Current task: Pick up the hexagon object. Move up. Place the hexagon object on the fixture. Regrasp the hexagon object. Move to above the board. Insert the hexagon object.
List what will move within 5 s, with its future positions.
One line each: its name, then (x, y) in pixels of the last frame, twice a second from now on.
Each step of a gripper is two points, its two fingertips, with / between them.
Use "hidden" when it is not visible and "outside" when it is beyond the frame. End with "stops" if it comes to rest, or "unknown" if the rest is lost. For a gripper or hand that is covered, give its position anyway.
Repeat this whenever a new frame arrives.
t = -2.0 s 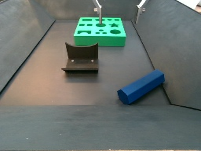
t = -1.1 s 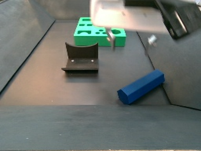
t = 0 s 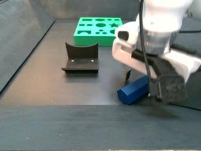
blue hexagonal peg: (141, 87) (138, 85) (139, 85) (141, 85) (142, 76) (146, 66) (153, 47) (148, 24) (132, 15) (117, 5) (103, 10)
gripper: (128, 81)/(151, 93) (133, 85)/(143, 91) (134, 85)/(144, 91) (135, 85)/(146, 90) (138, 75)/(149, 81) (140, 65)/(153, 71) (145, 48)/(160, 54) (141, 30)/(155, 34) (120, 15)/(133, 17) (108, 10)/(119, 11) (96, 12)/(108, 13)

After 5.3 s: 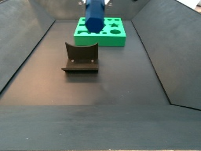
blue hexagonal peg: (95, 13) (83, 15) (80, 20) (82, 41) (81, 46) stops
gripper: (88, 14)/(100, 15) (76, 14)/(89, 14) (75, 17)/(87, 17) (76, 38)/(87, 37) (76, 48)/(86, 48) (72, 48)/(90, 48) (68, 37)/(91, 37) (64, 19)/(90, 19) outside outside outside

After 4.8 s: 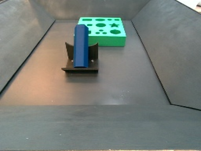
gripper: outside outside outside outside outside outside outside outside outside outside (67, 1)/outside

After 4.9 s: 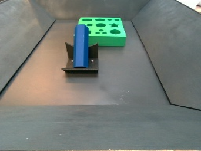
blue hexagonal peg: (81, 46) (81, 46) (81, 46) (82, 38) (84, 30) (85, 15) (87, 1) (95, 0) hidden hidden hidden
gripper: outside (70, 19)/(95, 17) (71, 33)/(93, 32) (77, 37)/(87, 36) (78, 23)/(89, 22) (79, 6)/(91, 5) outside outside outside outside outside

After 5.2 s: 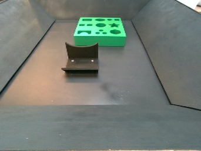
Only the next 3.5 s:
blue hexagonal peg: hidden (117, 0) (118, 0) (118, 3) (117, 9) (120, 14) (118, 15) (116, 16)
gripper: outside outside outside outside outside (117, 3)/(125, 4) (115, 4)/(123, 5) (113, 5)/(120, 7)

